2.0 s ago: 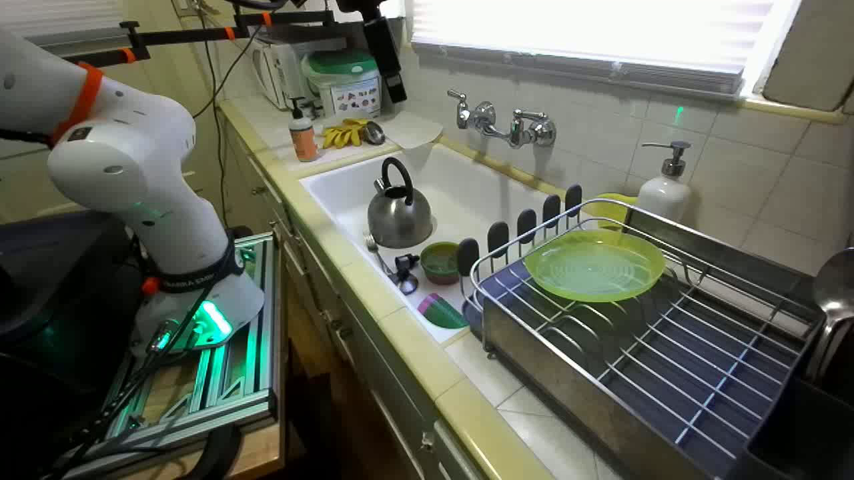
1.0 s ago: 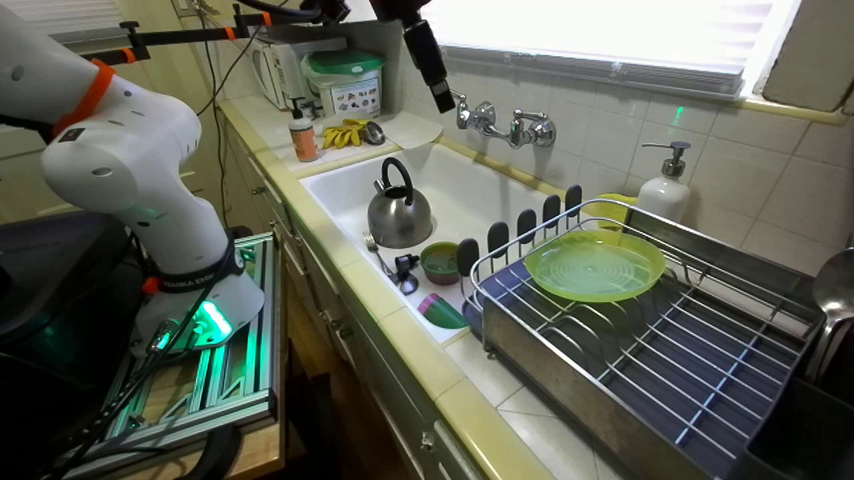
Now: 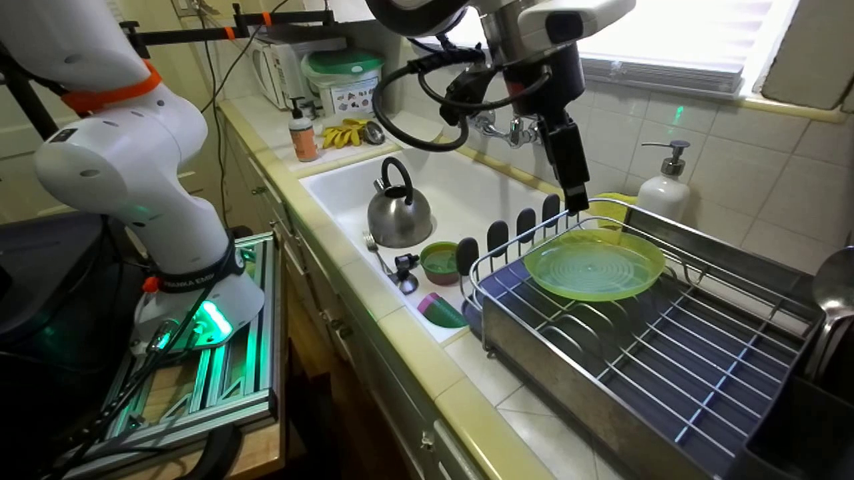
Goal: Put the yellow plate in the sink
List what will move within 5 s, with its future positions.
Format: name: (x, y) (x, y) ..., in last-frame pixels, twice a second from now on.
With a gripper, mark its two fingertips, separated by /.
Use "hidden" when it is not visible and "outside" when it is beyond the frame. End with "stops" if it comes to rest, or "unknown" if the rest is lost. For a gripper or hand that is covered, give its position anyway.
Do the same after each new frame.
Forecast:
translucent yellow plate: (594, 265) (594, 265) (594, 265) (594, 265) (594, 265) (605, 264) (623, 262) (641, 259) (647, 217) (617, 199) (562, 199)
gripper: (579, 210)/(564, 180) (582, 209)/(566, 179) (600, 247)/(584, 209) (609, 280)/(596, 247) (612, 302)/(602, 274) (617, 306)/(610, 287) (628, 292)/(628, 290) (651, 284)/(650, 282) (664, 244)/(663, 242) (633, 177)/(631, 176) (560, 186)/(559, 185)

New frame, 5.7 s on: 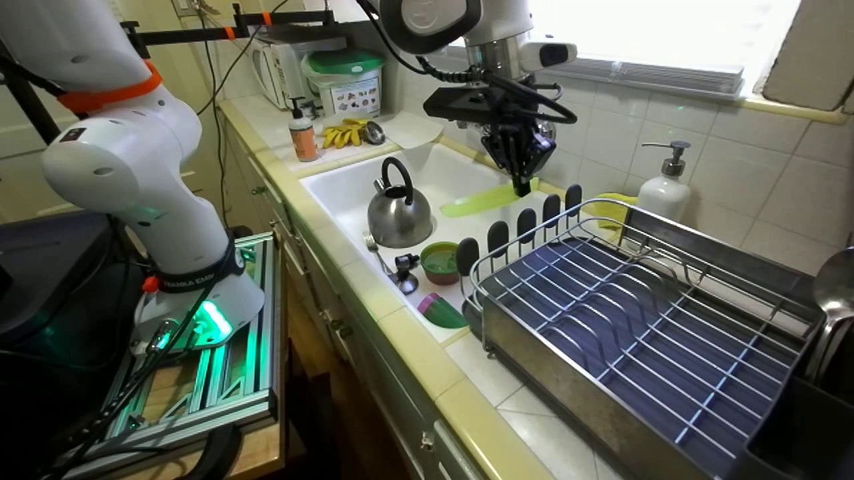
translucent yellow plate: (490, 199) (475, 204) (460, 210) (446, 223) (435, 236) (433, 241) (439, 243) (454, 230) (460, 217) (452, 211) (450, 223)
gripper: (524, 195)/(522, 194) (521, 193)/(520, 192) (498, 208)/(496, 207) (480, 222)/(478, 221) (470, 241)/(468, 241) (466, 249)/(465, 249) (472, 250)/(470, 250) (480, 239)/(479, 238) (475, 223)/(474, 222) (462, 226)/(462, 225) (454, 247)/(454, 246)

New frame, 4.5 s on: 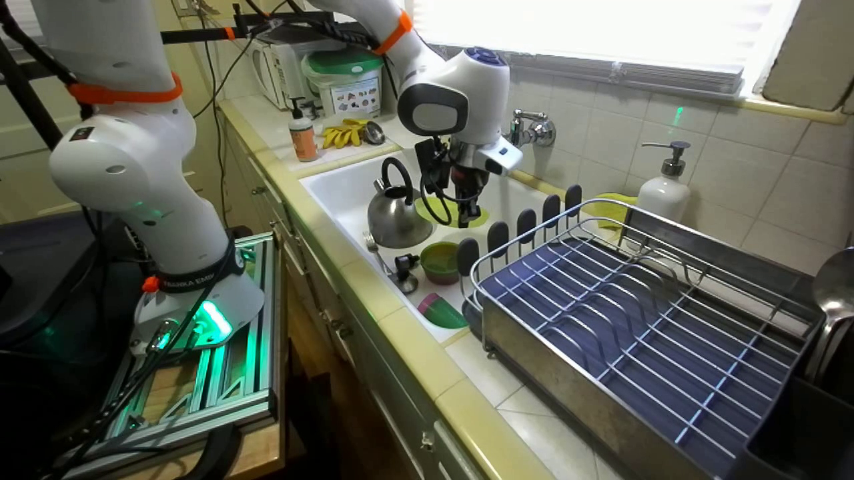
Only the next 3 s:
translucent yellow plate: (451, 211) (450, 223) (449, 236) (448, 248) stops
gripper: (462, 227)/(461, 226) (454, 248)/(454, 247) (453, 260)/(452, 259) (461, 264)/(459, 260) (465, 270)/(456, 252) (476, 233)/(452, 214) (436, 186)/(399, 175)

